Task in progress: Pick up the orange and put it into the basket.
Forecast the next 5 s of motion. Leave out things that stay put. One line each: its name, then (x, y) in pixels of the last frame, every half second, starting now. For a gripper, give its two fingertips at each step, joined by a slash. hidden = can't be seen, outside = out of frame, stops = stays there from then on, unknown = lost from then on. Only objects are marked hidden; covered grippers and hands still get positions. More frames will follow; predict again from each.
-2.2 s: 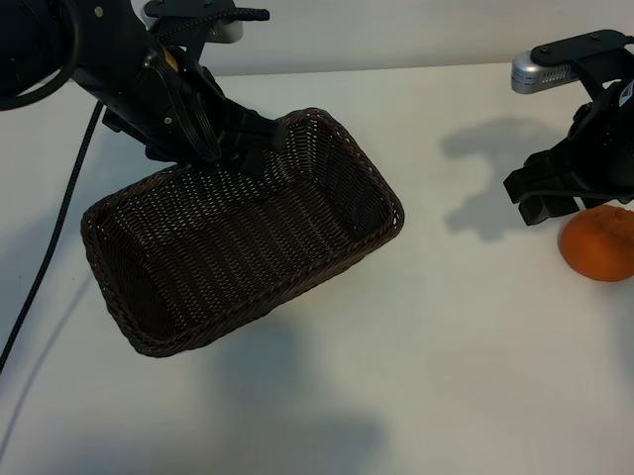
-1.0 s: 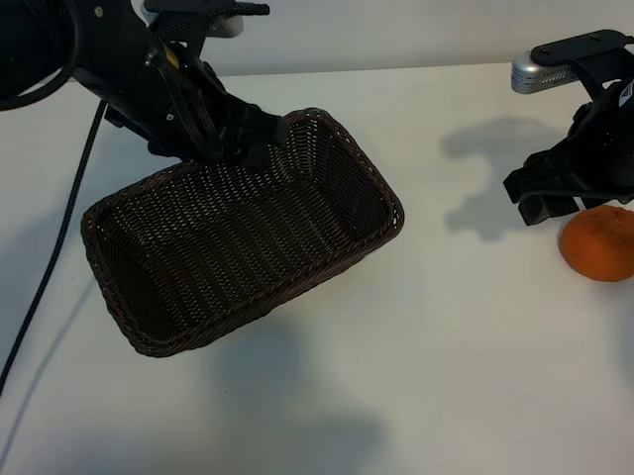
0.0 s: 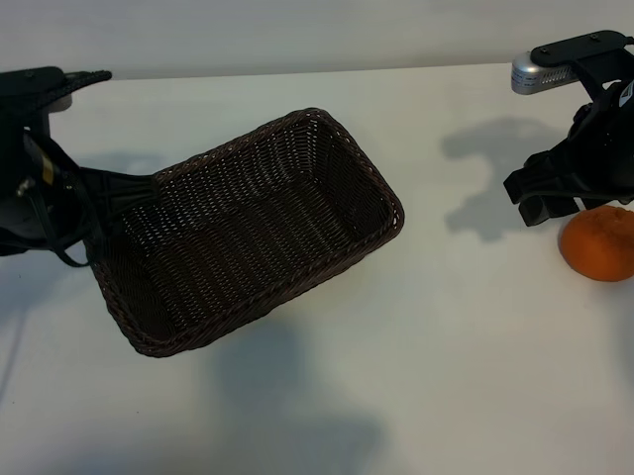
dark brown wicker basket: (243, 233) (243, 233) (246, 231) (249, 230) (255, 229) (261, 228) (269, 226) (279, 223) (278, 215) (272, 204) (275, 193)
robot's left gripper: (57, 236)/(113, 227) (74, 256)/(126, 243) (89, 258)/(137, 242) (118, 280)/(162, 265) (134, 290)/(178, 277) (135, 290)/(178, 276) (141, 290)/(178, 279) (154, 282)/(177, 275) (168, 262)/(180, 259) (135, 236)/(146, 233) (140, 216)/(151, 212)

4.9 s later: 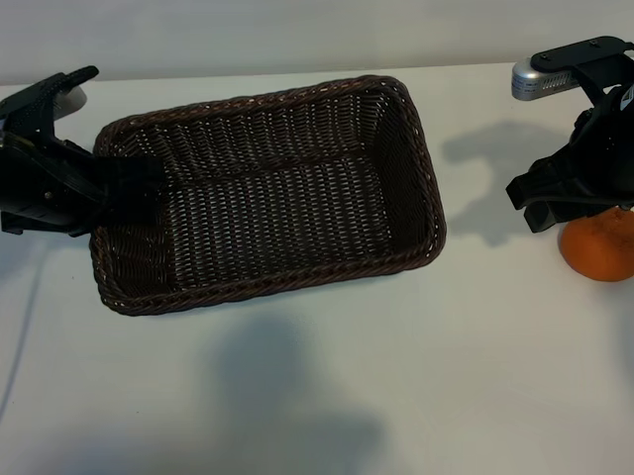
dark brown wicker basket: (267, 195) (315, 184) (348, 181) (352, 194) (357, 195) stops
robot's left gripper: (140, 217)/(150, 214) (177, 186)/(187, 184) (242, 196)/(252, 194) (240, 191)/(250, 190) (247, 204)/(257, 202) (242, 206)/(266, 202) (218, 210)/(267, 203) (199, 172)/(249, 166) (161, 119)/(215, 119) outside/(54, 90) outside

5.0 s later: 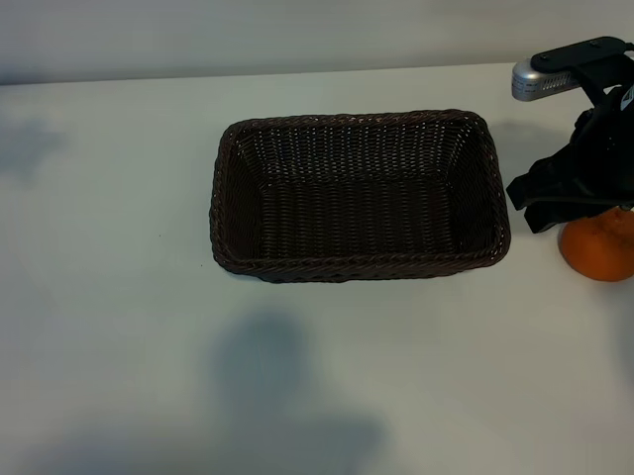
robot's right gripper: (535, 223)/(581, 210) (535, 223)/(580, 210) (536, 223)/(581, 210) (536, 223)/(581, 210) (536, 223)/(581, 210) (536, 221)/(581, 208) (558, 197)/(607, 188) (625, 180)/outside (597, 202)/outside (584, 247)/(629, 245) (604, 247)/(613, 247)

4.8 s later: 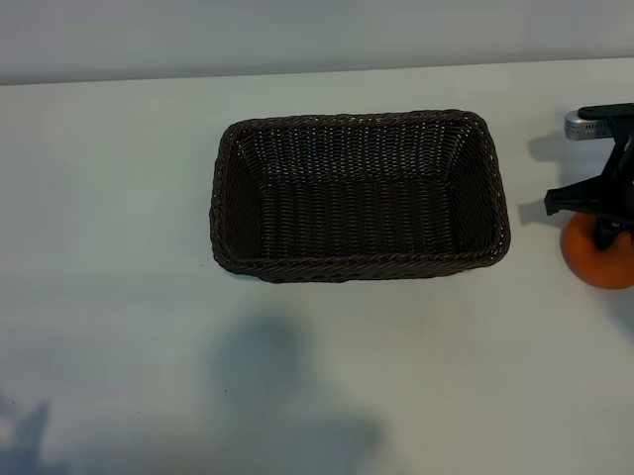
orange: (605, 249) (619, 217) (597, 169) (506, 164) (443, 156) (424, 146) (417, 202) (414, 218) (412, 219) stops
robot's right gripper: (602, 248)/(612, 248) (621, 214)/(629, 213) outside (554, 124)/(563, 123) (445, 144)/(453, 141) (424, 125)/(432, 122) (413, 188)/(420, 185) (410, 208)/(417, 206) (395, 224)/(443, 206) (390, 183)/(434, 167) (404, 109)/(450, 93)

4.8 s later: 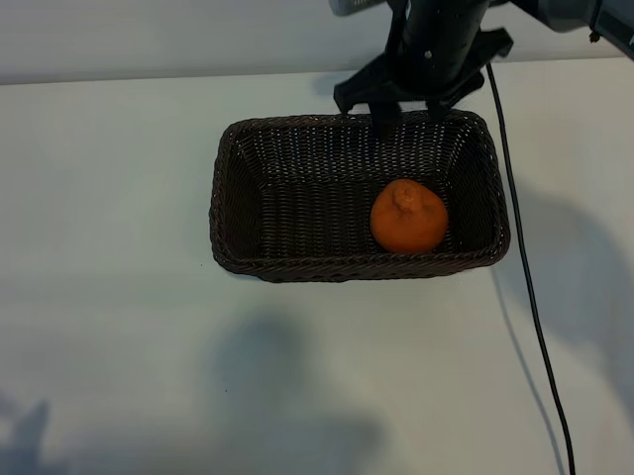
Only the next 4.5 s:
robot's right gripper: (381, 131)/(427, 115) (517, 67)/(566, 58) outside outside outside outside outside outside outside outside

